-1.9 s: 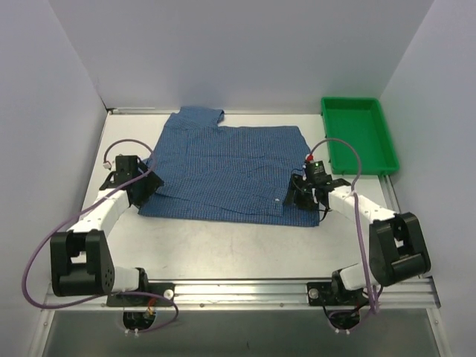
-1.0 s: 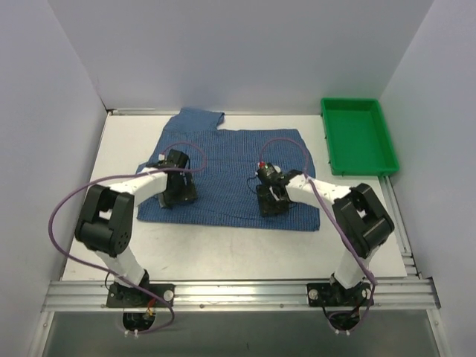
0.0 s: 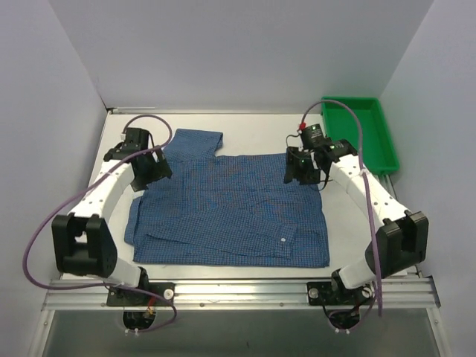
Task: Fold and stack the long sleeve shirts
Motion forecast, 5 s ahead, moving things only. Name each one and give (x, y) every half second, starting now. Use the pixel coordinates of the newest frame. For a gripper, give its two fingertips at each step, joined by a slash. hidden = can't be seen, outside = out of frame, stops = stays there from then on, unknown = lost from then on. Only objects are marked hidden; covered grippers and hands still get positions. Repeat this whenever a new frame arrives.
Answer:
blue checked long sleeve shirt: (228, 206) (228, 206) (228, 206) (228, 206) (228, 206) (228, 206) (228, 206) (228, 205) (228, 211) (226, 218) (225, 221)
robot's left gripper: (148, 188)/(169, 177) (140, 167)/(160, 160) (152, 167)/(169, 161) (157, 163)/(167, 159) (161, 161)/(163, 160) (161, 161)/(163, 160) (162, 160)/(162, 160) (159, 159)/(159, 159) (151, 166)/(151, 166) (149, 193)/(149, 193) (147, 200)/(147, 200)
robot's right gripper: (286, 183)/(298, 184) (300, 162)/(311, 164) (295, 160)/(305, 162) (293, 157)/(302, 160) (295, 154)/(305, 157) (292, 151)/(299, 154) (296, 153)/(296, 153) (302, 149)/(302, 149) (306, 162)/(306, 162) (308, 181)/(308, 181) (307, 196)/(307, 196)

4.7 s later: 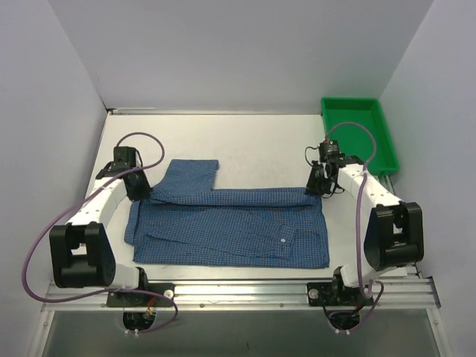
blue checked long sleeve shirt: (225, 221) (225, 222) (225, 222) (225, 222) (225, 222) (226, 222) (227, 227) (228, 228) (228, 228) (226, 216) (224, 204)
robot's left gripper: (148, 196)/(148, 196) (146, 206)/(149, 204) (137, 197)/(160, 186) (163, 165)/(184, 158) (176, 162)/(176, 162) (177, 158)/(177, 158) (190, 233)/(191, 233) (198, 237)/(204, 234) (166, 200)/(176, 194) (162, 198)/(171, 190) (160, 177)/(178, 164)
robot's right gripper: (308, 193)/(308, 193) (304, 199)/(306, 200) (289, 196)/(305, 199) (275, 206)/(294, 205) (273, 212)/(292, 210) (274, 210)/(293, 207) (274, 215)/(293, 212) (271, 207)/(289, 205) (286, 190)/(299, 193) (283, 193)/(294, 196) (277, 170)/(290, 173)

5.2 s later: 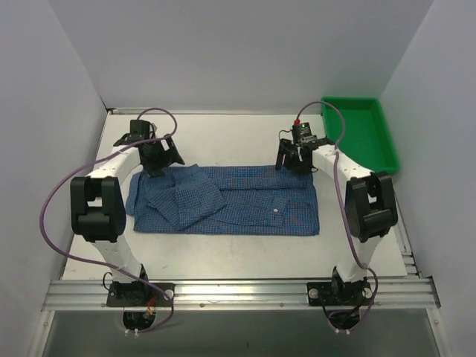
robot's left gripper: (165, 174)/(184, 163) (174, 178)/(186, 172) (184, 174)/(185, 174) (199, 204)/(199, 204) (198, 237)/(198, 237) (196, 250)/(196, 250) (183, 237)/(183, 237) (168, 219)/(168, 219) (192, 208)/(192, 208) (199, 209)/(199, 209) (199, 207)/(201, 211)
robot's right gripper: (277, 169)/(290, 172) (275, 184)/(289, 185) (277, 186)/(292, 187) (281, 190)/(296, 191) (281, 195)/(296, 196) (281, 192)/(296, 192) (276, 202)/(289, 201) (270, 197)/(283, 196) (233, 212)/(243, 198) (210, 212)/(213, 192) (206, 217)/(206, 216)

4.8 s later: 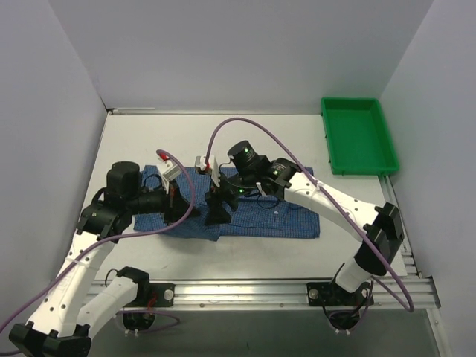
robot's left gripper: (201, 211)/(201, 212) (183, 194)/(199, 203) (125, 179)/(154, 175) (111, 184)/(140, 174) (138, 181)/(166, 176) (156, 177)/(182, 174) (148, 183)/(173, 178) (158, 190)/(182, 186) (157, 194)/(176, 188) (157, 176)/(181, 171) (199, 205)/(220, 201)
robot's right gripper: (205, 221)/(207, 205) (208, 215)/(208, 215) (199, 236)/(199, 235) (194, 201)/(194, 201) (254, 165)/(255, 165) (263, 175)/(263, 175) (247, 161)/(247, 162) (265, 179)/(265, 179) (277, 183)/(278, 183) (278, 172)/(289, 174) (269, 190)/(275, 193)

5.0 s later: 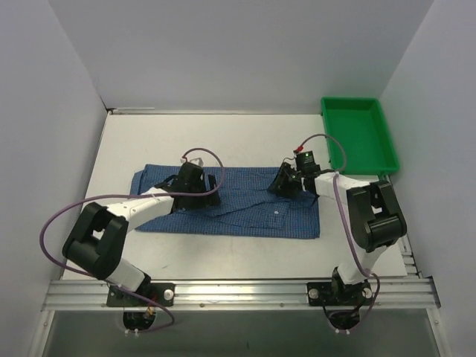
blue checked long sleeve shirt: (225, 202) (225, 202) (224, 200) (223, 199) (224, 200) (225, 200) (223, 198) (221, 197) (221, 196) (221, 192) (219, 186)
robot's left gripper: (199, 205)/(220, 201) (187, 198)/(207, 190) (169, 186)/(185, 174) (168, 180)/(180, 167) (165, 173)/(185, 160) (171, 211)/(192, 200) (173, 175)/(194, 168) (175, 156)/(198, 154) (190, 184)/(213, 180) (195, 175)/(217, 173) (183, 174)/(207, 170)
robot's right gripper: (269, 190)/(275, 193) (264, 185)/(271, 188) (198, 201)/(203, 201) (206, 220)/(211, 220) (259, 190)/(267, 189) (283, 204)/(290, 204) (261, 226)/(268, 225) (239, 232)/(246, 229) (265, 221)/(272, 219) (247, 241)/(253, 238) (247, 225)/(260, 222)

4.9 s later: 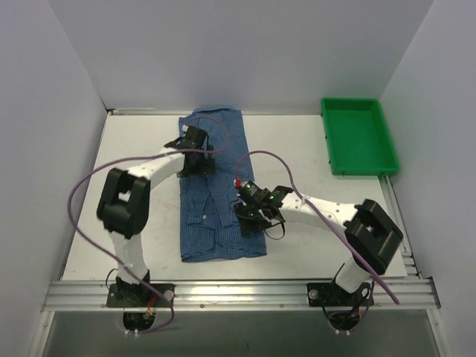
blue checked long sleeve shirt: (219, 186) (219, 186) (219, 186) (219, 188) (218, 179) (217, 168) (216, 161) stops
robot's left gripper: (189, 174)/(212, 171) (171, 232)/(194, 224) (182, 247)/(201, 237) (195, 247)/(196, 247) (196, 251)/(197, 251) (193, 210)/(194, 209) (186, 169)/(188, 167) (188, 174)/(190, 171) (169, 152)/(183, 136) (175, 188)/(195, 180) (163, 192)/(185, 186)
robot's right gripper: (244, 234)/(253, 231) (266, 235)/(278, 237) (252, 240)/(262, 243) (259, 243)/(259, 243) (264, 245)/(264, 245) (253, 202)/(253, 202) (244, 160)/(244, 160) (239, 158)/(242, 160) (244, 141)/(260, 146) (236, 174)/(243, 173) (226, 159)/(233, 159)

